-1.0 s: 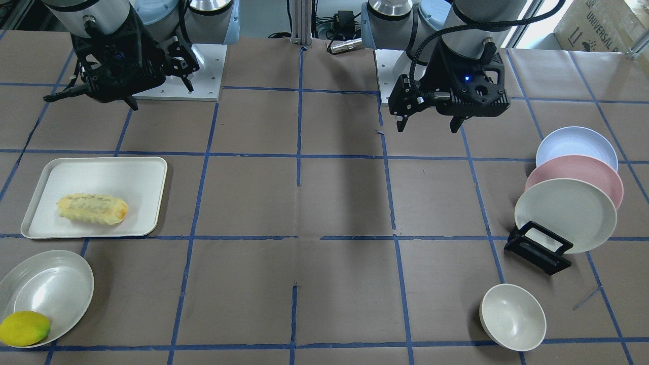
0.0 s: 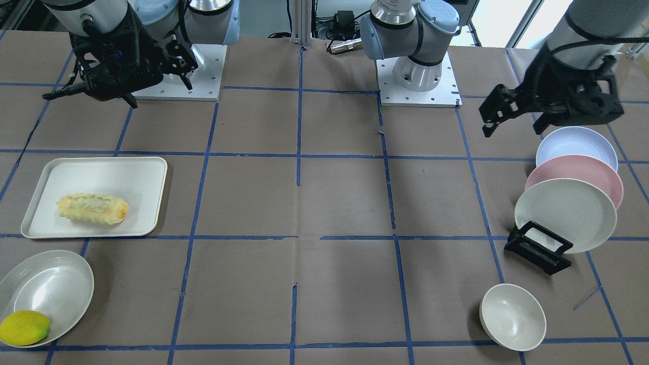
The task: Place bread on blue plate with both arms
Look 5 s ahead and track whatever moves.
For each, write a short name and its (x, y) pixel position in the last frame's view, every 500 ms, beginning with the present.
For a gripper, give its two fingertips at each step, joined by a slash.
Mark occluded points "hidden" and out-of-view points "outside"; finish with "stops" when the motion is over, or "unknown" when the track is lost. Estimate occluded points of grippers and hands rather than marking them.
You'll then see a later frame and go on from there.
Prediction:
yellow bread roll: (92, 209) (92, 209) (92, 209) (92, 209) (92, 209) (92, 209) (92, 209) (88, 208) (86, 204) (90, 178) (117, 150)
blue plate: (577, 158) (577, 158) (577, 158) (577, 158) (577, 158) (577, 158) (577, 158) (578, 157) (580, 154) (592, 145) (548, 144)
robot's left gripper: (529, 132)/(482, 134) (611, 117)/(567, 117) outside/(621, 105) outside/(626, 137) (638, 171)/(616, 161) (622, 180)/(602, 170) (608, 179)/(597, 173) (605, 176)/(600, 173) (610, 170)/(608, 169) (630, 151)/(628, 150) (621, 124)/(619, 123)
robot's right gripper: (187, 88)/(137, 104) (186, 90)/(135, 105) (130, 135)/(86, 160) (97, 181)/(63, 212) (106, 202)/(75, 231) (114, 200)/(85, 229) (118, 198)/(92, 224) (105, 210)/(97, 217) (92, 206)/(88, 209) (99, 165)/(95, 168) (136, 108)/(131, 111)

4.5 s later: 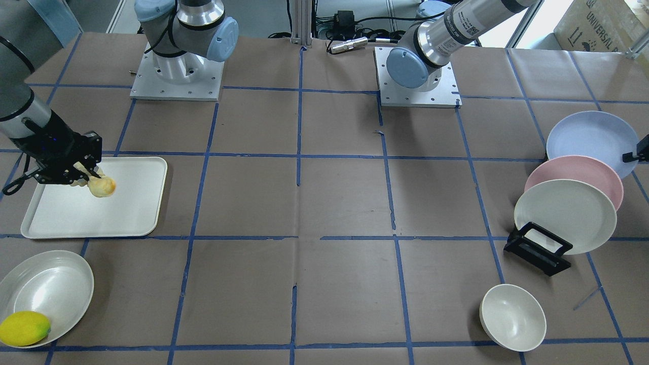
yellow bread roll: (89, 179) (116, 151) (143, 122) (163, 103) (164, 110) (165, 116) (188, 144) (227, 188) (270, 218) (289, 232) (296, 240)
blue plate: (593, 145) (550, 144) (506, 143) (456, 150) (390, 175) (324, 199) (295, 212) (296, 216) stops
robot's left gripper: (630, 152)/(628, 151) (622, 125)/(620, 124) (582, 130)/(579, 129) (483, 167)/(480, 166) (386, 198)/(383, 197) (335, 211)/(332, 210) (335, 223)/(318, 221) (384, 226)/(346, 222) (438, 187)/(396, 184) (455, 144)/(409, 140) (458, 141)/(410, 138)
robot's right gripper: (99, 167)/(94, 170) (134, 109)/(129, 112) (164, 99)/(159, 102) (166, 103)/(162, 106) (163, 106)/(159, 109) (165, 108)/(161, 111) (189, 145)/(185, 147) (243, 200)/(238, 203) (290, 228)/(285, 231) (314, 225)/(289, 241) (278, 226)/(241, 245)

